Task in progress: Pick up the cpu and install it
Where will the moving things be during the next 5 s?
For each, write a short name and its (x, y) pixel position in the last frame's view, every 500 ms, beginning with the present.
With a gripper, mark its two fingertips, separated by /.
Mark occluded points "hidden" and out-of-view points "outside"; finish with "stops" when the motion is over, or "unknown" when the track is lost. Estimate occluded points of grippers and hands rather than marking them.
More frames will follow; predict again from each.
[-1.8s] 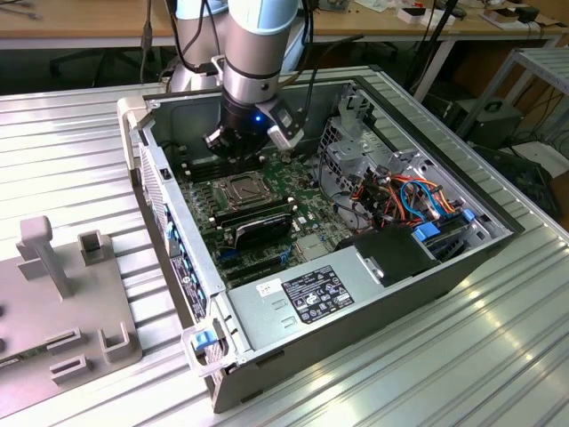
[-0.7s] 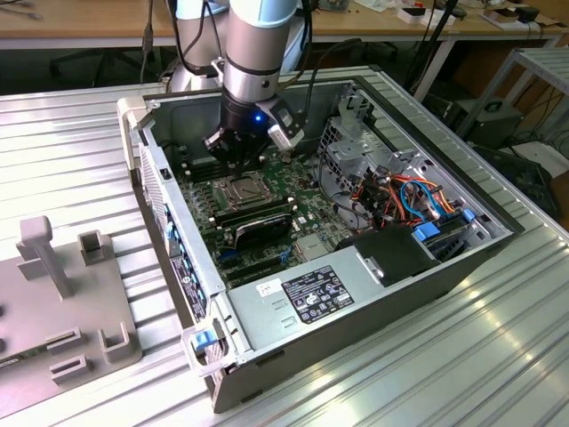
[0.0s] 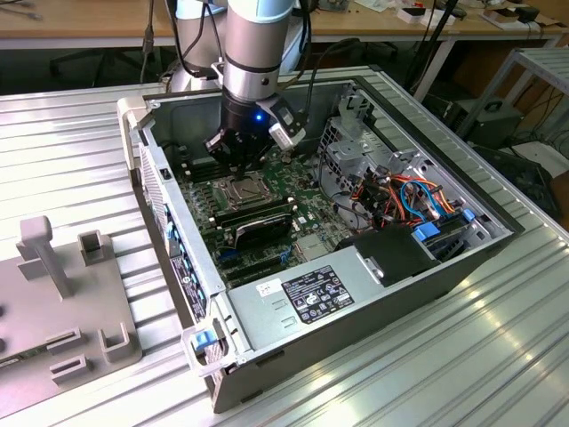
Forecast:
gripper: (239, 177)/(238, 177) (242, 178)/(241, 178) (246, 182)/(246, 182) (250, 187)/(249, 187) (251, 189)/(251, 189) (252, 191)/(252, 191) (252, 191)/(252, 191) (253, 185)/(253, 185) (254, 183)/(253, 183) stops

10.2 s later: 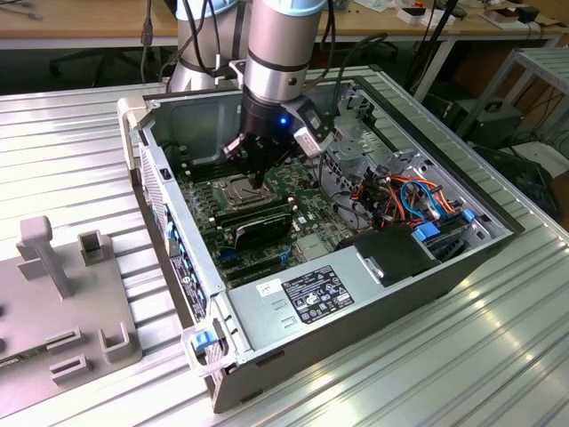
gripper: (256, 184)/(256, 184) (255, 184)/(255, 184) (255, 184)/(254, 185) (253, 185)/(253, 185) (252, 186)/(252, 186) (249, 186)/(249, 186) stops

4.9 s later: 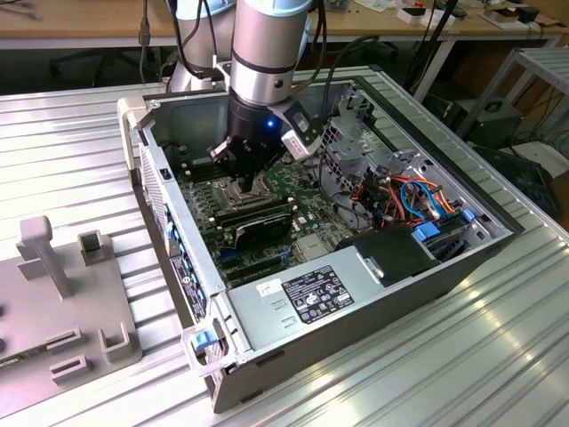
metal CPU socket lever: (257, 193) (257, 193) (258, 193) (257, 194) (256, 194) (255, 195) (254, 197) (253, 199) (252, 201) stops
gripper: (245, 188)/(245, 188) (247, 187)/(247, 188) (248, 188)/(247, 188) (248, 188)/(247, 188) (246, 188)/(246, 189) (244, 192)/(243, 192) (241, 195)/(241, 195) (238, 199)/(238, 199) (237, 202)/(237, 202) stops

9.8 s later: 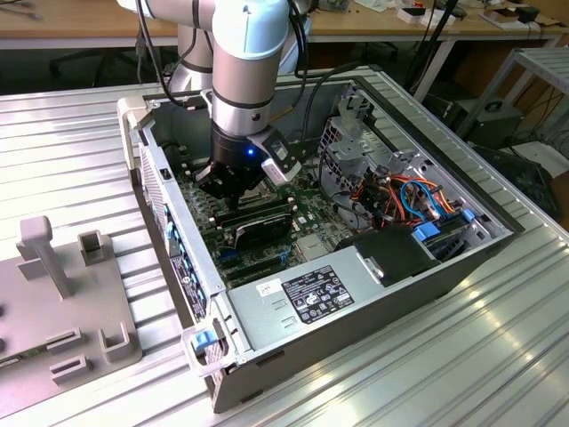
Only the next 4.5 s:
gripper: (232, 205)/(232, 205) (232, 206)/(232, 206) (232, 206)/(232, 206) (232, 203)/(232, 204) (233, 198)/(233, 198) (234, 192)/(233, 192) (234, 189)/(234, 189) (234, 188)/(234, 188) (235, 183)/(235, 183) (237, 179)/(237, 179)

